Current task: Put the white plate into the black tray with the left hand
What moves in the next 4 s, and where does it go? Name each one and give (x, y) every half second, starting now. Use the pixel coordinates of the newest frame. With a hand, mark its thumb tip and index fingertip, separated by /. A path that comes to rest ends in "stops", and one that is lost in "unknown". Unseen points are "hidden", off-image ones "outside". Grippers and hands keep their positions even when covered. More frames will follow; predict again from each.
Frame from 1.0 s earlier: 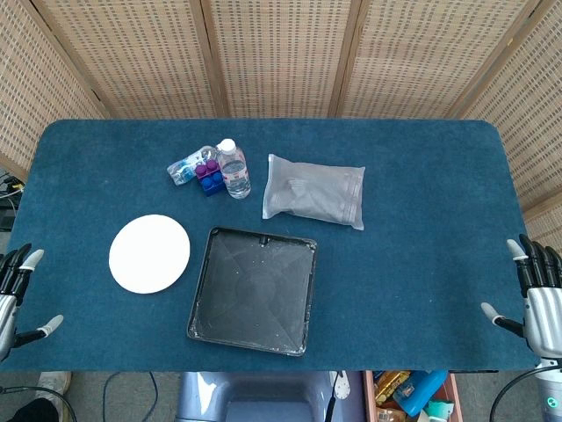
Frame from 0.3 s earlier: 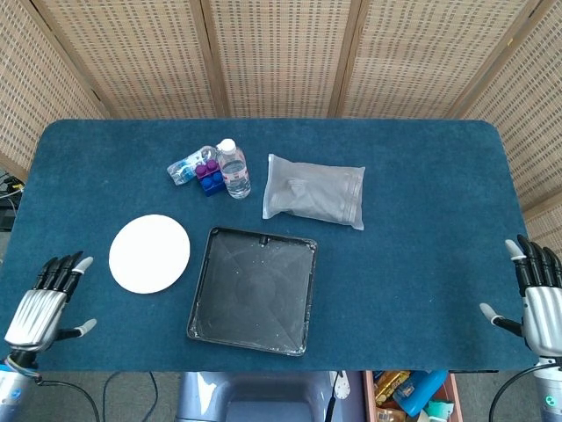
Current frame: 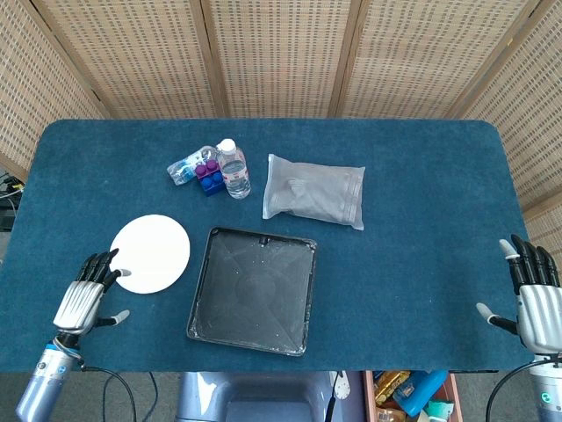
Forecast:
white round plate: (149, 254) (149, 254) (149, 254) (149, 252) (151, 238) (174, 224) (248, 268) (256, 286) (254, 288)
left robot hand: (128, 312)/(129, 273) (140, 302)/(140, 278) (144, 296)/(144, 273) (141, 291)/(141, 279) (136, 269)/(134, 264) (156, 258)/(153, 251) (222, 298)/(222, 292) (231, 320)/(244, 283) (183, 298)/(188, 235)

